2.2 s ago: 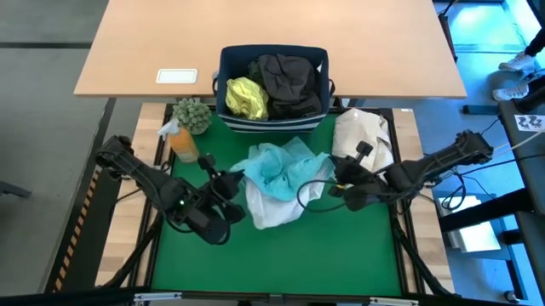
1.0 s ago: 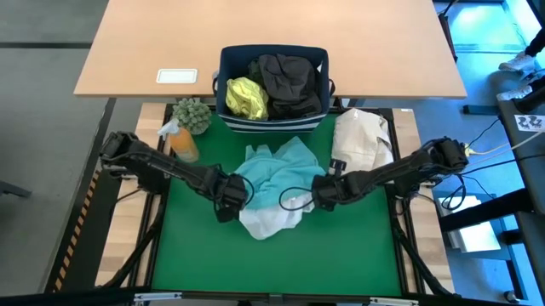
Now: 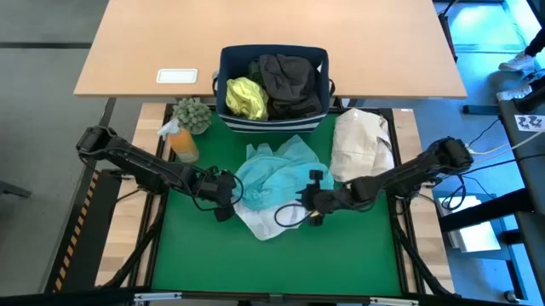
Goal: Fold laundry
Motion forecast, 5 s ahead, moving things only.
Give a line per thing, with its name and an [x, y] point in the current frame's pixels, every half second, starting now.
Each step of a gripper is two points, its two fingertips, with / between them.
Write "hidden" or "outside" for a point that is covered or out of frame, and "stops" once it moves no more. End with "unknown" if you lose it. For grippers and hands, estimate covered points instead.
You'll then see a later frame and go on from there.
turquoise shorts with white lining: [280, 185] [280, 185] [280, 184] [279, 184] [277, 183] [272, 178] [272, 207] [268, 198] [267, 194] stops
robot's left gripper: [233, 195]/[233, 195] [234, 196]/[234, 196] [234, 196]/[234, 196] [234, 196]/[234, 196] [241, 189]/[241, 189] [235, 175]/[235, 175] [229, 203]/[229, 203] [218, 172]/[218, 172] [222, 176]/[222, 176] [227, 167]/[227, 167] [228, 166]/[228, 166]
robot's right gripper: [294, 200]/[295, 194] [289, 200]/[289, 188] [291, 190]/[291, 183] [291, 181]/[291, 180] [292, 159]/[292, 159] [303, 146]/[303, 146] [306, 180]/[306, 180] [311, 153]/[311, 153] [311, 152]/[311, 152] [311, 153]/[312, 150] [291, 186]/[291, 180]

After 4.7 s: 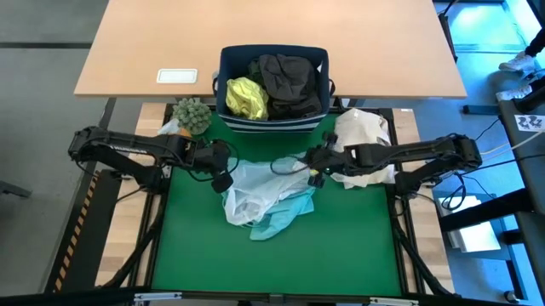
robot's left gripper: [227, 166]/[227, 166] [228, 166]/[228, 166] [228, 166]/[228, 166] [228, 168]/[228, 168] [228, 166]/[228, 166] [229, 166]/[229, 167] [229, 165]/[231, 168] [230, 164]/[231, 167] [229, 166]/[231, 168] [230, 166]/[231, 168] [233, 189]/[234, 192]
robot's right gripper: [303, 161]/[305, 155] [281, 203]/[280, 197] [273, 194]/[273, 188] [279, 170]/[280, 165] [264, 198]/[263, 193] [264, 205]/[262, 196] [260, 180]/[263, 169] [274, 170]/[276, 161] [289, 164]/[292, 156] [301, 164]/[303, 156] [298, 165]/[300, 157]

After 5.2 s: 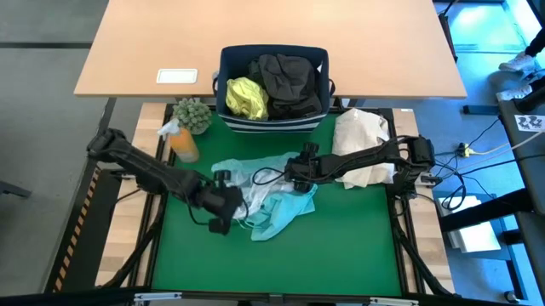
robot's left gripper: [236, 203]/[236, 207] [246, 208]/[244, 217] [252, 187]/[250, 194] [253, 170]/[253, 171] [254, 161]/[253, 161] [245, 158]/[245, 160] [236, 199]/[235, 203] [230, 191]/[229, 195] [233, 192]/[233, 193] [239, 194]/[239, 194] [241, 191]/[241, 191]
robot's right gripper: [297, 166]/[299, 157] [293, 170]/[295, 161] [285, 170]/[287, 160] [282, 188]/[282, 178] [283, 194]/[283, 184] [283, 191]/[283, 181] [284, 188]/[285, 178] [295, 177]/[297, 167] [305, 188]/[305, 177] [312, 194]/[311, 183] [308, 201]/[307, 191]

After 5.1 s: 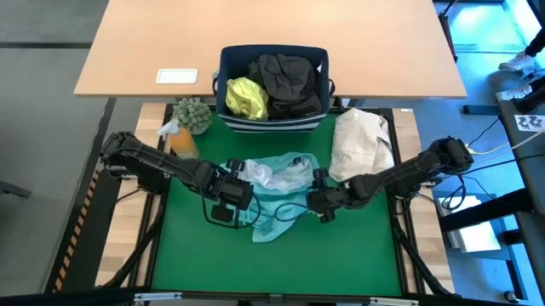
turquoise shorts with white lining: [272, 193] [272, 193] [272, 193] [272, 194] [271, 200] [270, 203] [270, 204] [270, 204] [270, 204] [270, 204] [270, 195]
robot's left gripper: [241, 190]/[241, 190] [240, 190]/[240, 190] [237, 189]/[237, 189] [234, 198]/[234, 198] [229, 205]/[228, 209] [235, 185]/[235, 193] [233, 189]/[235, 196] [232, 188]/[234, 196] [227, 192]/[229, 198] [230, 189]/[231, 193] [229, 171]/[229, 171]
robot's right gripper: [309, 197]/[308, 187] [308, 187]/[307, 178] [308, 188]/[307, 180] [311, 178]/[311, 178] [317, 203]/[317, 203] [321, 209]/[321, 209] [320, 209]/[320, 209] [320, 209]/[320, 209] [320, 209]/[320, 209] [320, 209]/[320, 209] [324, 202]/[324, 202]

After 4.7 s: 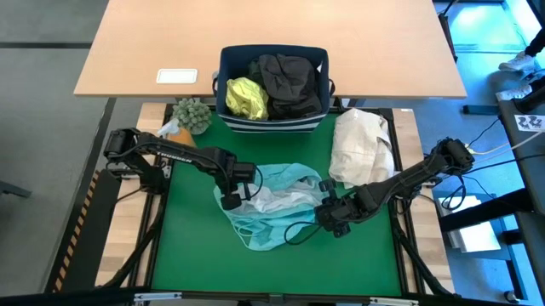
turquoise shorts with white lining: [270, 204] [271, 189] [271, 174] [272, 163] [275, 159] [277, 155] [272, 182] [269, 196] [267, 207] [262, 211] [260, 207]
robot's left gripper: [232, 188]/[232, 188] [233, 158]/[233, 158] [222, 120]/[222, 120] [216, 95]/[216, 95] [217, 85]/[217, 85] [219, 123]/[219, 123] [223, 186]/[223, 186] [216, 218]/[216, 218] [205, 243]/[205, 243] [208, 240]/[208, 240] [199, 244]/[199, 244]
robot's right gripper: [320, 208]/[320, 208] [321, 199]/[321, 199] [327, 184]/[327, 184] [336, 146]/[336, 146] [343, 117]/[343, 116] [330, 136]/[330, 136] [312, 200]/[312, 200] [323, 232]/[322, 230] [326, 239]/[324, 234] [316, 213]/[316, 207] [320, 197]/[321, 193]

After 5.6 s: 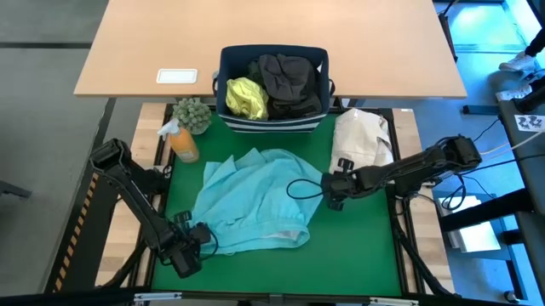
turquoise shorts with white lining: [258, 203] [258, 203] [259, 204] [259, 204] [260, 204] [260, 204] [263, 203] [267, 207] [268, 215] [268, 218] [267, 220]
robot's left gripper: [198, 242]/[198, 242] [204, 237]/[204, 237] [210, 239]/[210, 239] [222, 246]/[222, 246] [223, 247]/[223, 247] [225, 246]/[225, 246] [233, 232]/[233, 232] [231, 230]/[231, 230] [220, 241]/[220, 242] [197, 236]/[198, 241] [201, 236]/[203, 241]
robot's right gripper: [328, 185]/[329, 181] [303, 212]/[303, 207] [295, 228]/[294, 223] [295, 222]/[295, 217] [300, 238]/[300, 234] [301, 229]/[300, 216] [303, 222]/[303, 220] [303, 248]/[303, 248] [304, 266]/[304, 265] [305, 267]/[304, 266] [307, 275]/[306, 274]

